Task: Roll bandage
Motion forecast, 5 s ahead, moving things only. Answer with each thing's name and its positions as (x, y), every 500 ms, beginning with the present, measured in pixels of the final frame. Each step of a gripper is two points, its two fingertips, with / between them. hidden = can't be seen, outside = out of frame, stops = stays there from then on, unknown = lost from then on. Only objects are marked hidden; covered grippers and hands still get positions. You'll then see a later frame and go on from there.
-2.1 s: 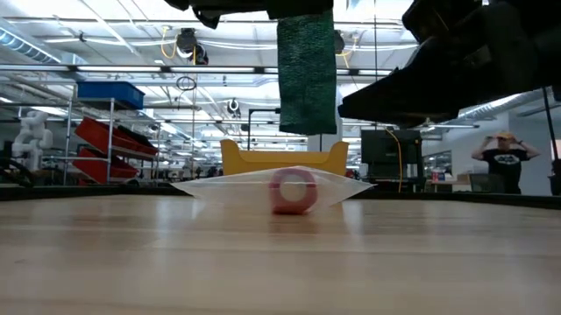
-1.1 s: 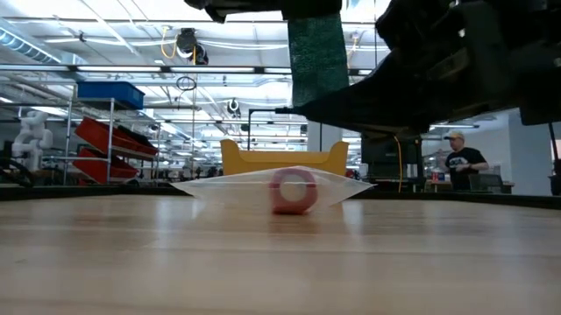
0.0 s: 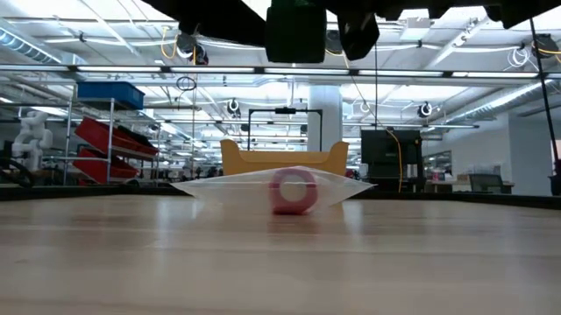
robot's left gripper: (282, 44)/(282, 44) (277, 36)/(277, 36) (273, 35)/(273, 35) (272, 31)/(272, 31) (273, 29)/(273, 29) (274, 34)/(274, 34) (277, 30)/(277, 30) (275, 35)/(275, 35) (274, 38)/(274, 38) (277, 31)/(277, 31) (277, 30)/(277, 30)
robot's right gripper: outside outside outside outside outside/(296, 1) outside outside/(287, 11) outside outside (298, 17)/(299, 25) outside/(306, 1)

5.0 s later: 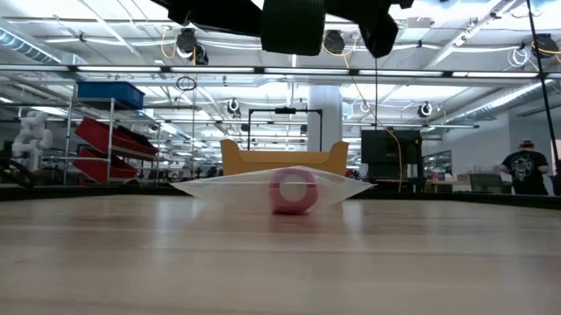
green bandage roll: (294, 23) (300, 16) (309, 4) (313, 1) (335, 39) (369, 101) (404, 164) (433, 194) (443, 198) stops
robot's left gripper: (277, 30)/(277, 30) (282, 16)/(282, 16) outside outside outside (266, 84)/(269, 74) (244, 126)/(247, 129) (243, 126)/(246, 128) (240, 129)/(243, 131) (219, 143)/(225, 148) (217, 144)/(222, 150)
robot's right gripper: outside/(306, 1) outside outside/(367, 15) outside outside (342, 23)/(342, 23) (417, 173)/(417, 172) (456, 151)/(440, 156) (352, 131)/(356, 132) (320, 195)/(324, 194) (323, 216)/(324, 215)

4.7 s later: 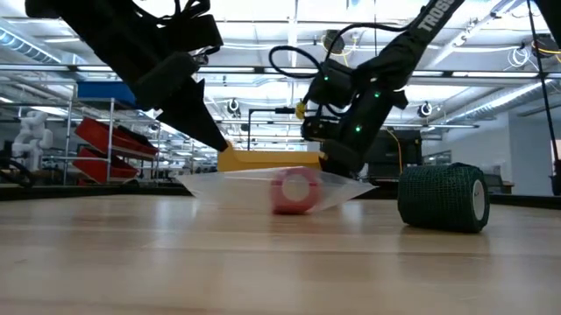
pink bandage roll: (295, 191) (302, 191) (323, 178) (343, 165) (356, 161) (361, 177) (350, 190) (343, 192) (341, 192) (346, 192) (334, 151)
clear zip bag: (275, 188) (284, 188) (288, 166) (293, 144) (296, 135) (300, 166) (302, 191) (302, 195) (301, 193) (311, 190) (299, 143)
robot's left gripper: (219, 143)/(224, 148) (215, 147)/(220, 154) (219, 82)/(225, 81) (260, 22)/(260, 2) (268, 41)/(268, 23) (273, 68)/(275, 57) (260, 81)/(262, 78) (212, 96)/(214, 95) (197, 117)/(199, 117) (199, 118)/(201, 117) (204, 111)/(206, 111)
robot's right gripper: (316, 206)/(319, 204) (329, 203)/(329, 203) (331, 102)/(331, 102) (344, 61)/(344, 61) (352, 44)/(352, 44) (348, 36)/(347, 35) (323, 60)/(323, 60) (286, 142)/(287, 142) (307, 198)/(314, 205) (315, 226)/(316, 226) (300, 107)/(300, 107)

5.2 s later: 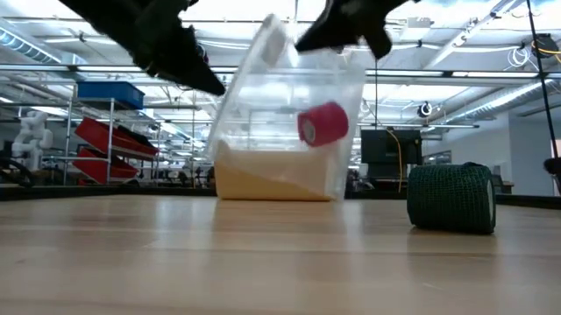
pink bandage roll: (323, 124) (339, 106) (341, 106) (341, 104) (345, 105) (356, 104) (361, 104) (343, 128) (307, 174) (315, 187) (320, 191)
clear zip bag: (288, 114) (295, 92) (293, 89) (292, 87) (296, 87) (309, 86) (318, 85) (311, 97) (291, 124) (300, 145) (306, 155)
robot's left gripper: (221, 92)/(223, 92) (239, 30)/(240, 28) outside outside outside (260, 2)/outside (260, 20)/(260, 17) (258, 25)/(258, 25) (258, 34)/(258, 34) (286, 98)/(286, 98) (299, 100)/(299, 100)
robot's right gripper: (298, 51)/(298, 51) (307, 20)/(307, 20) outside outside outside outside outside (309, 9)/(309, 9) (331, 49)/(324, 47) (307, 11)/(303, 16) (307, 88)/(301, 90)

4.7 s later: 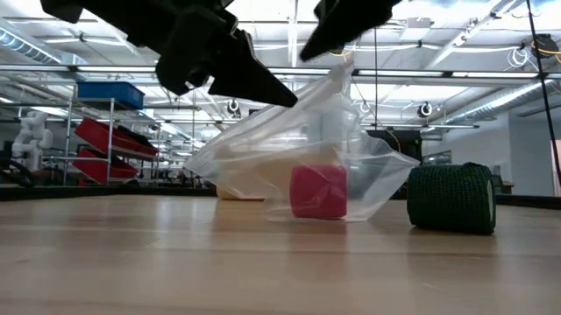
pink bandage roll: (318, 192) (322, 191) (326, 191) (329, 191) (332, 191) (335, 192) (335, 191) (321, 181) (307, 171) (282, 157) (236, 159)
clear zip bag: (304, 153) (307, 156) (309, 158) (312, 160) (315, 162) (318, 163) (319, 162) (314, 150) (308, 139) (295, 127) (262, 136)
robot's left gripper: (294, 101)/(294, 101) (300, 100)/(300, 100) (301, 110)/(301, 110) (254, 75)/(254, 75) (269, 114)/(269, 116) (271, 125)/(271, 129) (276, 141)/(276, 142) (271, 92)/(271, 92) (262, 71)/(262, 71) (267, 63)/(267, 63) (277, 41)/(277, 41)
robot's right gripper: (309, 50)/(303, 55) (308, 97)/(303, 97) (307, 105)/(303, 105) (320, 116)/(319, 115) (321, 110)/(319, 109) (321, 110)/(320, 109) (318, 105)/(316, 104) (313, 70)/(309, 62) (298, 35)/(292, 23) (300, 64)/(296, 55) (312, 91)/(312, 91)

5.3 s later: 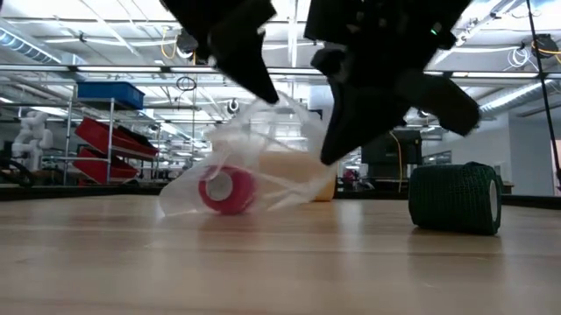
green bandage roll: (455, 199) (455, 199) (455, 199) (455, 199) (455, 199) (452, 198) (433, 190) (403, 170) (374, 151) (352, 131) (341, 110)
pink bandage roll: (227, 189) (247, 191) (248, 191) (249, 192) (250, 192) (252, 192) (252, 192) (252, 192) (252, 192) (254, 187) (256, 176)
clear zip bag: (254, 163) (280, 172) (285, 172) (288, 172) (289, 172) (289, 173) (288, 173) (285, 169) (282, 166) (280, 159) (277, 148)
robot's left gripper: (274, 97)/(274, 97) (296, 125)/(296, 125) (292, 125)/(292, 125) (293, 128)/(293, 128) (293, 130)/(293, 130) (294, 131)/(294, 131) (294, 132)/(294, 132) (294, 133)/(294, 133) (312, 120)/(312, 120) (340, 85)/(340, 85) (343, 81)/(343, 81)
robot's right gripper: (326, 159)/(326, 159) (361, 185)/(361, 185) (356, 169)/(355, 168) (432, 112)/(414, 109) (534, 165)/(507, 150) (496, 198)/(475, 177) (452, 190)/(442, 176) (418, 93)/(418, 93) (355, 112)/(355, 112) (357, 136)/(357, 135) (337, 95)/(337, 95)

